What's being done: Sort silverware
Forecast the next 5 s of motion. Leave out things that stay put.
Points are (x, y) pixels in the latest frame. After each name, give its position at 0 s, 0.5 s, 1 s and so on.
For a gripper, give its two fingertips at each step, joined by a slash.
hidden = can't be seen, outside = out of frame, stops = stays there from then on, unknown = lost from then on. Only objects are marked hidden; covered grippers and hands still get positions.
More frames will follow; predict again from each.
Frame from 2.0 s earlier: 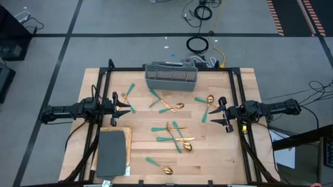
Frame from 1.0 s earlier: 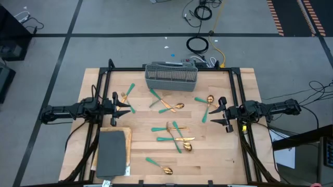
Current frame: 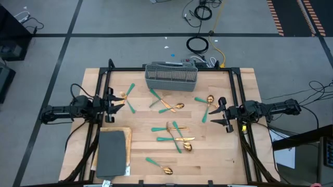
robot's left gripper: (124, 99)/(125, 105) (125, 100)/(125, 105) (124, 116)/(122, 121) (122, 110)/(120, 116) (119, 94)/(120, 99) (128, 96)/(129, 99) (134, 92)/(134, 96) (143, 94)/(144, 98) (146, 97)/(148, 101) stops
robot's right gripper: (210, 121)/(209, 115) (210, 121)/(208, 115) (210, 120)/(208, 115) (210, 121)/(208, 115) (206, 124)/(205, 118) (206, 120)/(206, 114) (203, 103)/(205, 97) (206, 98)/(210, 93) (206, 103)/(209, 99) (206, 106)/(210, 101) (201, 112)/(204, 106)

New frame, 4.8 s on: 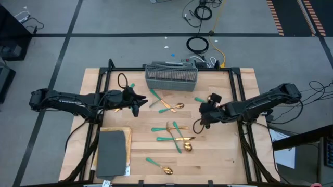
gold spoon with green handle: (208, 108) (208, 108) (208, 108) (208, 108) (208, 108) (208, 108) (208, 108) (208, 108) (209, 109) (208, 100) (205, 80)
robot's left gripper: (146, 97)/(148, 100) (146, 95)/(147, 99) (148, 98)/(149, 102) (139, 97)/(140, 101) (138, 99)/(140, 102) (139, 103)/(141, 106) stops
robot's right gripper: (200, 110)/(202, 105) (201, 117)/(203, 111) (204, 119)/(204, 112) (214, 109)/(217, 104) (212, 107)/(216, 104) (206, 109)/(211, 107) (204, 105)/(209, 105) (205, 107)/(209, 107) (208, 106)/(208, 106) (205, 100)/(205, 100) (204, 75)/(204, 75)

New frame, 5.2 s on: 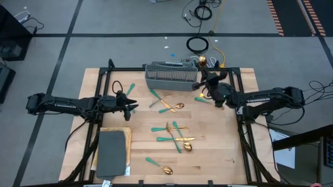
gold spoon with green handle: (203, 70) (196, 71) (194, 72) (193, 73) (193, 74) (192, 77) (191, 80) stops
robot's right gripper: (201, 67)/(201, 67) (194, 68)/(194, 68) (192, 71)/(192, 71) (190, 72)/(194, 69) (189, 74)/(195, 70) (188, 74)/(197, 69) (190, 79)/(199, 72) (177, 122)/(180, 113) (170, 133)/(174, 123) (169, 134)/(174, 125) (169, 132)/(173, 125)

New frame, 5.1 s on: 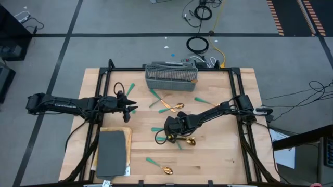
gold fork with green handle: (174, 135) (178, 130) (168, 108) (158, 84) (178, 71) (176, 67) (175, 71) (174, 73) (172, 74) stops
gold spoon with green handle: (183, 133) hidden hidden (187, 125) stops
robot's right gripper: (170, 131)/(173, 126) (170, 128)/(170, 128) (166, 101)/(166, 101) (156, 77)/(156, 77) (176, 66)/(176, 66) (175, 64)/(175, 64) (173, 68)/(174, 67) (173, 69)/(175, 67) (171, 70)/(176, 66) (168, 105)/(170, 98) (184, 125)/(185, 119)

